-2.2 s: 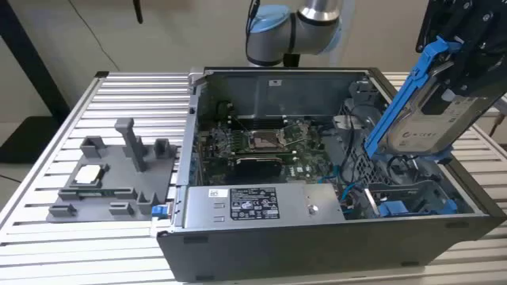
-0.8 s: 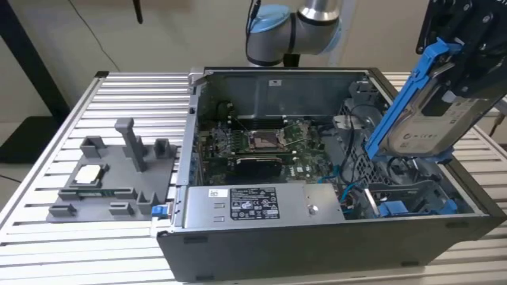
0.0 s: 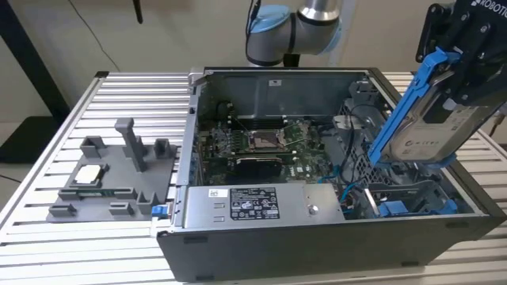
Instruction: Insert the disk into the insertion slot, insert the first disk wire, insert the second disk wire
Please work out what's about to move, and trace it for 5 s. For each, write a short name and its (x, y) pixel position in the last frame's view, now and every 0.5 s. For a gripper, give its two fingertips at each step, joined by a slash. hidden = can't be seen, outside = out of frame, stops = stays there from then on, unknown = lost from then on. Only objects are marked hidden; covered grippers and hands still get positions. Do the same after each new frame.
hard drive in blue caddy: (433, 116) (433, 122) (433, 129) (433, 135) (432, 139) (429, 145) (427, 150) (426, 153) (425, 157) (424, 160) (422, 164)
gripper: (421, 108)/(432, 121) (421, 113)/(432, 126) (422, 119)/(433, 132) (422, 125)/(432, 138) (421, 129)/(431, 142) (419, 135)/(429, 148) (416, 142)/(426, 155) (416, 144)/(425, 157) (417, 145)/(426, 159) (415, 148)/(425, 162) (414, 151)/(423, 164)

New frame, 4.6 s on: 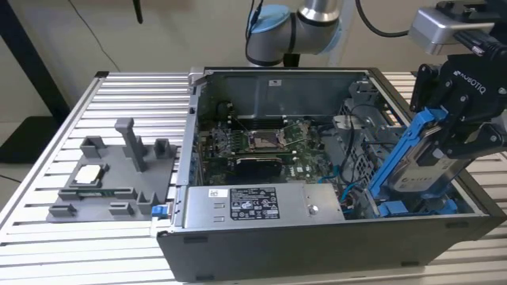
hard drive in blue caddy: (424, 161) (422, 165) (420, 169) (405, 197) (398, 208) stops
gripper: (415, 149)/(424, 162) (413, 152)/(423, 165) (410, 156)/(419, 170) (409, 157)/(418, 171) (409, 151)/(421, 168) (404, 144)/(415, 161) (407, 142)/(418, 158) (407, 140)/(418, 156) (404, 138)/(414, 155) (399, 138)/(409, 155) (398, 138)/(407, 154)

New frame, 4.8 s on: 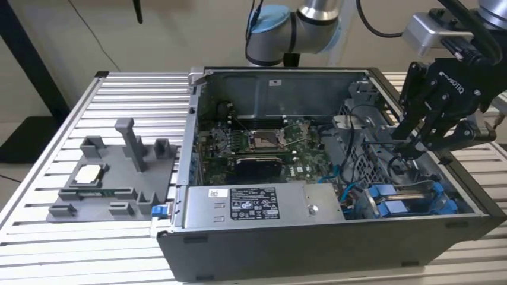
black disk power cable: (383, 143) (383, 143) (383, 143) (383, 143) (383, 144) (383, 145) (383, 146) (384, 147) (386, 148) (388, 150) (390, 151)
gripper: (398, 138)/(407, 154) (399, 139)/(408, 155) (397, 140)/(405, 156) (397, 142)/(403, 153) (398, 143)/(401, 150) (399, 146)/(402, 151) (401, 150)/(404, 155) (403, 152)/(406, 157) (405, 155)/(408, 160) (409, 161)/(412, 166) (412, 166)/(415, 171)

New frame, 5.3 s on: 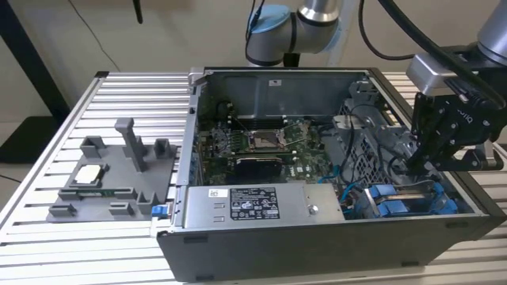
black disk power cable: (392, 151) (396, 151) (399, 151) (401, 150) (402, 150) stops
gripper: (414, 167)/(417, 172) (417, 169)/(421, 174) (421, 172)/(424, 177) (422, 174)/(425, 179) (421, 175)/(425, 181) (421, 177)/(424, 182) stops

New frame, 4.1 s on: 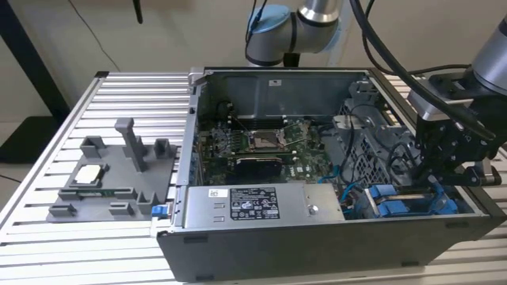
gripper: (419, 179)/(422, 184) (419, 179)/(423, 185) (419, 180)/(423, 185) (419, 181)/(423, 186) (418, 183)/(422, 188) (420, 177)/(426, 186) (426, 169)/(432, 178) (429, 165)/(436, 175) (435, 165)/(442, 174) (443, 164)/(450, 173) (448, 164)/(456, 173)

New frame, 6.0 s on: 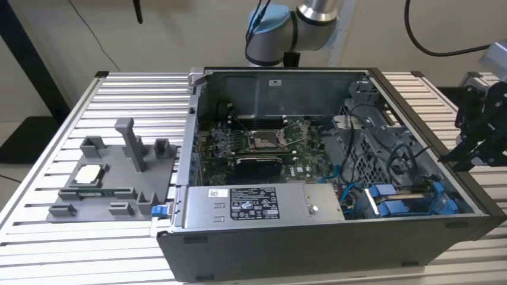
black disk data cable: (412, 158) (412, 158) (412, 158) (412, 158) (412, 158) (412, 158) (412, 158) (412, 158) (410, 154) (408, 150) (403, 144)
gripper: (454, 159)/(461, 168) (455, 156)/(463, 166) (452, 154)/(459, 163) (450, 153)/(456, 162) (448, 153)/(454, 163) (447, 153)/(452, 162) (446, 154)/(448, 158) (446, 154)/(448, 158) (444, 153)/(446, 157) (438, 148)/(440, 151) (429, 143)/(430, 146)

